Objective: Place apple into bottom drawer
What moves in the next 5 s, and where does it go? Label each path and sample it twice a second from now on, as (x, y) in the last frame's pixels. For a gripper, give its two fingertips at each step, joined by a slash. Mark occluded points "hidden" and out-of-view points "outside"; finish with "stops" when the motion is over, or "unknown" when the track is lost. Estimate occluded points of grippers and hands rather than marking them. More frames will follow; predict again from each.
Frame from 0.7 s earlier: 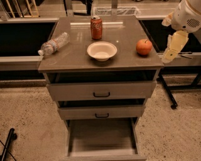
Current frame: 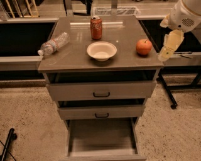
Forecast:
red apple: (144, 47) (144, 47) (144, 47) (144, 47) (143, 47) (143, 46) (144, 44) (144, 57) (142, 64) (139, 79) (134, 93)
robot gripper: (160, 60)/(161, 25) (154, 58)/(156, 31) (147, 57)/(150, 38) (139, 56)/(143, 42) (136, 54)/(140, 42) (137, 53)/(140, 41) (139, 54)/(142, 38) (138, 67)/(141, 49) (137, 74)/(139, 56) (133, 89)/(135, 72) (129, 103)/(130, 85)

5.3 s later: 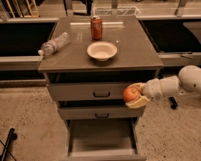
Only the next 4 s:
red apple: (132, 96) (124, 115) (115, 135) (113, 137) (111, 140) (109, 142) (106, 140) (103, 138) (103, 139)
robot gripper: (127, 105)/(128, 87) (119, 124)/(121, 107) (109, 144)/(112, 128) (108, 145)/(111, 130) (107, 147)/(110, 133) (106, 149)/(109, 136) (102, 146)/(105, 133) (99, 145)/(102, 131) (98, 148)/(101, 130)

